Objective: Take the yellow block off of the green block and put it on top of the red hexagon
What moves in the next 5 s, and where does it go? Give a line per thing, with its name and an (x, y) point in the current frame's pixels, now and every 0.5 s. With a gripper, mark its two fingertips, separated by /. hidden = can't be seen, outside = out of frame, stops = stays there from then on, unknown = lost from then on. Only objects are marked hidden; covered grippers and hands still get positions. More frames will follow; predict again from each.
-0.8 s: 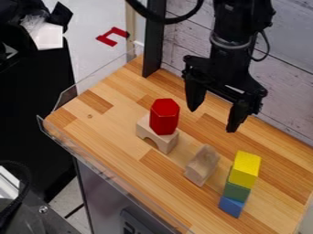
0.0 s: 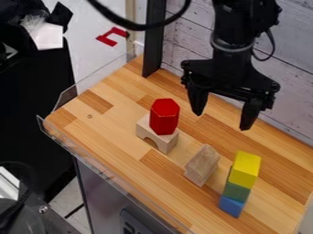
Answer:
yellow cube block: (245, 170) (245, 170) (245, 170) (245, 170) (246, 171) (232, 156) (209, 131) (185, 107) (168, 92) (163, 93) (164, 96)
black robot gripper: (198, 115)/(244, 129) (219, 129)/(267, 148) (226, 149)/(273, 167) (230, 159)/(271, 174) (233, 161)/(266, 173) (220, 148)/(250, 157) (197, 124)/(225, 132) (174, 100)/(201, 107) (158, 86)/(184, 92) (152, 87)/(178, 93) (151, 93)/(180, 97)

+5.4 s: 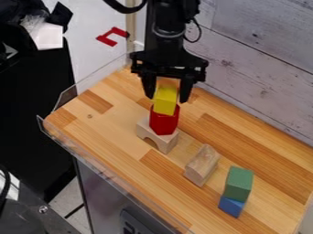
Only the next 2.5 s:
black robot gripper: (151, 98)/(182, 102) (149, 79)/(187, 83) (163, 77)/(205, 86) (192, 99)/(236, 117) (194, 114)/(235, 133) (192, 123)/(232, 143)

